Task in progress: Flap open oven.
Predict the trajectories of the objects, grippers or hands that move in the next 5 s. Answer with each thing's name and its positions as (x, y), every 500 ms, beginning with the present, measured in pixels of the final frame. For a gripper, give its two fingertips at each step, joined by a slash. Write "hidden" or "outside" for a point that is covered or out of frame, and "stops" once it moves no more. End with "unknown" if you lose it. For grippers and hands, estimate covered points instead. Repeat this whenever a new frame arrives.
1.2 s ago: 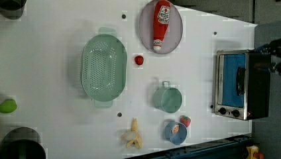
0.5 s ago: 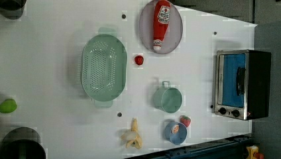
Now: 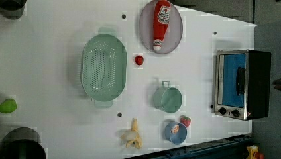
blue oven door with black handle: (234, 81) (234, 81) (234, 81) (234, 81) (234, 81) (234, 81) (234, 81) (233, 81) (226, 80) (218, 80) (215, 80)
robot gripper: (272, 83)/(274, 88) (260, 91)/(264, 95) (266, 88)/(268, 90) (261, 85)/(263, 87) (244, 83)/(246, 84) (240, 82)/(242, 83) (240, 82)/(242, 83) (237, 81)/(239, 82) (225, 80)/(227, 81) (211, 79)/(213, 79) (206, 78)/(208, 79)

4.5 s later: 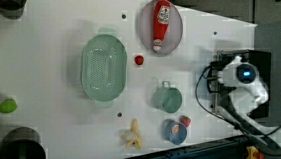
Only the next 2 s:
blue oven door with black handle: (218, 80) (215, 80) (212, 80) stops
robot gripper: (211, 79)/(213, 79) (206, 78)/(208, 79) (201, 77)/(203, 78) (208, 72)/(211, 75) (220, 67)/(223, 70)

